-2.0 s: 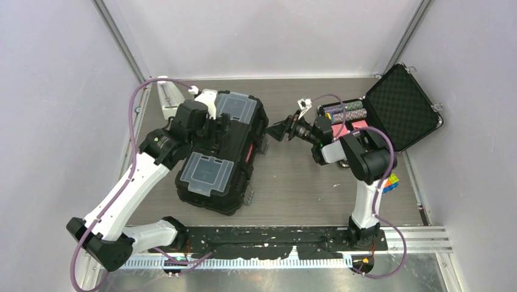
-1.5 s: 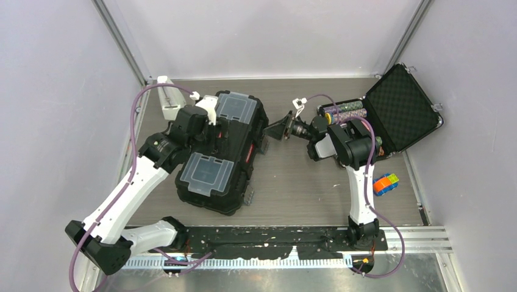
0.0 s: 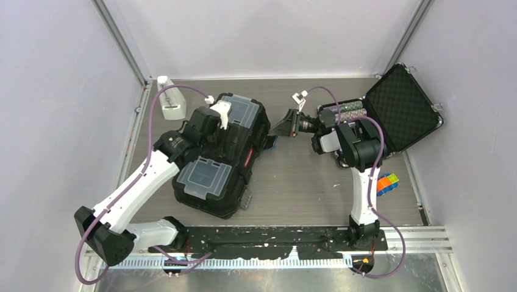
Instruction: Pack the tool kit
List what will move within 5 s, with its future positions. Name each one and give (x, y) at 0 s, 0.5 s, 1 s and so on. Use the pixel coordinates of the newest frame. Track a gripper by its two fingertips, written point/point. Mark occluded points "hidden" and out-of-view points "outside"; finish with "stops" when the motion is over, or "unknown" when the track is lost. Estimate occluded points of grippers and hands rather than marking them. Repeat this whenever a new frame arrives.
left gripper: (230, 131)/(225, 153) (245, 132)/(238, 151) (263, 132)/(255, 151) (275, 130)/(268, 149) (273, 128)/(267, 147) (271, 126)/(265, 145) (272, 126)/(266, 144) (272, 125)/(266, 143) (272, 123)/(265, 141) (270, 121)/(264, 138) (266, 116)/(260, 136)
right gripper: (269, 131)/(271, 134) (265, 126)/(267, 129) (263, 122)/(264, 125) (263, 122)/(264, 125) (263, 122)/(264, 125) (263, 122)/(264, 125) (263, 122)/(264, 125) (265, 121)/(266, 124) (269, 121)/(270, 125) (269, 129)/(270, 133) (264, 133)/(266, 137)

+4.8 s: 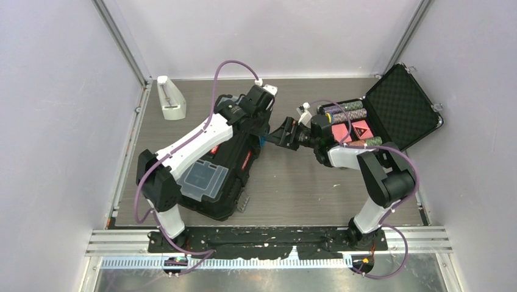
left gripper: (269, 119)/(263, 137) (264, 113)/(257, 134) (259, 106)/(252, 131) (250, 106)/(243, 134) (258, 96)/(250, 124) (274, 109)/(263, 132) (280, 113)/(268, 135) (282, 114)/(270, 136) (283, 114)/(271, 136) (281, 111)/(268, 132) (275, 109)/(262, 132)
right gripper: (266, 136)/(267, 140) (262, 130)/(264, 134) (259, 124)/(260, 128) (255, 125)/(257, 129) (257, 128)/(258, 132) (257, 128)/(258, 132) (257, 128)/(258, 132) (258, 129)/(260, 133) (259, 130)/(261, 134) (260, 124)/(262, 128) (257, 121)/(259, 126)

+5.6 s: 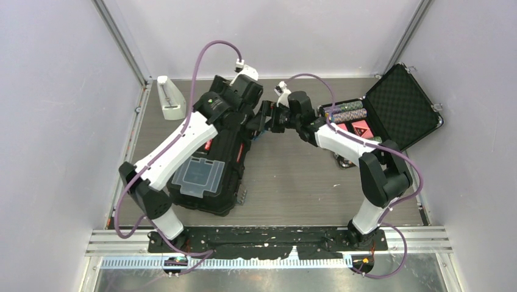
black toolbox with clear lid compartments: (212, 153) (212, 153) (212, 153) (212, 153) (212, 153) (212, 153) (215, 155) (218, 158) (221, 160) stops
left gripper: (266, 109)/(254, 134) (252, 115)/(244, 139) (232, 122)/(224, 146) (217, 124)/(210, 148) (227, 105)/(221, 129) (235, 104)/(229, 130) (239, 113)/(232, 138) (241, 124)/(233, 148) (243, 136)/(234, 159) (231, 139)/(223, 160) (226, 139)/(218, 160)
right gripper: (254, 120)/(256, 126) (251, 124)/(254, 128) (256, 127)/(258, 131) (259, 130)/(260, 133) (254, 129)/(256, 133) (251, 140)/(252, 144) (255, 143)/(257, 147) (262, 144)/(264, 148) (269, 145)/(271, 148) stops

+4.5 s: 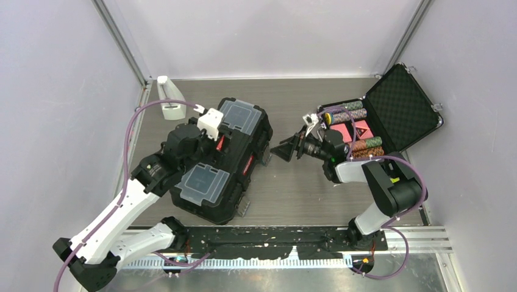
left gripper: (229, 139)/(221, 160) (225, 139)/(217, 160) (220, 140)/(213, 161) (221, 140)/(214, 161) (223, 139)/(215, 160) (244, 153)/(231, 172) (273, 173)/(252, 188) (274, 179)/(253, 192) (270, 175)/(252, 190) (265, 172)/(250, 189) (262, 170)/(247, 188)
right gripper: (270, 149)/(271, 152) (269, 149)/(271, 152) (269, 157)/(271, 160) (268, 157)/(269, 160) (266, 157)/(268, 160) (272, 156)/(273, 159) (280, 155)/(281, 158) (276, 151)/(277, 155) (271, 147)/(273, 150) (266, 143)/(268, 146) (264, 141)/(266, 145)

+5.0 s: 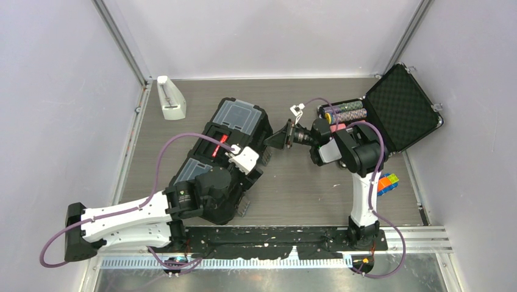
left gripper: (262, 170)/(247, 188) (263, 171)/(249, 189) (272, 169)/(253, 187) (268, 154)/(254, 170) (269, 146)/(256, 163) (267, 145)/(254, 163) (266, 145)/(253, 163) (265, 145)/(252, 163) (262, 145)/(249, 163) (254, 145)/(242, 163) (249, 149)/(237, 166)
right gripper: (264, 141)/(266, 144) (265, 143)/(267, 146) (268, 148)/(269, 151) (271, 152)/(273, 155) (272, 152)/(274, 156) (271, 161)/(274, 164) (268, 160)/(273, 163) (266, 150)/(270, 154) (263, 136)/(266, 141) (267, 143)/(270, 147) (276, 147)/(277, 150)

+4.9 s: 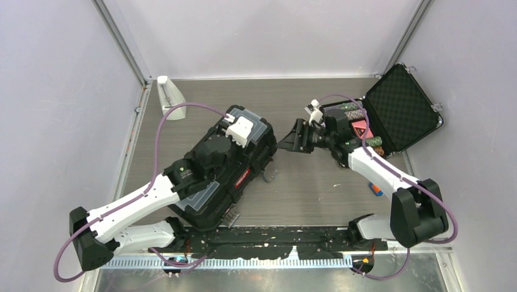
black toolbox with clear lid compartments: (222, 168) (222, 168) (222, 168) (213, 162) (210, 162) stops
left gripper: (250, 147)/(238, 165) (242, 158)/(229, 176) (235, 145)/(227, 166) (233, 128)/(227, 150) (241, 138)/(232, 160) (266, 160)/(251, 180) (272, 159)/(257, 179) (271, 154)/(258, 172) (273, 150)/(260, 168) (271, 148)/(258, 165) (270, 148)/(257, 165)
right gripper: (276, 144)/(278, 148) (272, 160)/(274, 164) (267, 157)/(269, 161) (266, 155)/(267, 158) (264, 156)/(266, 159) (264, 152)/(265, 155) (262, 149)/(264, 152) (262, 148)/(263, 151) (262, 148)/(263, 151) (262, 147)/(264, 151) (270, 143)/(271, 146)

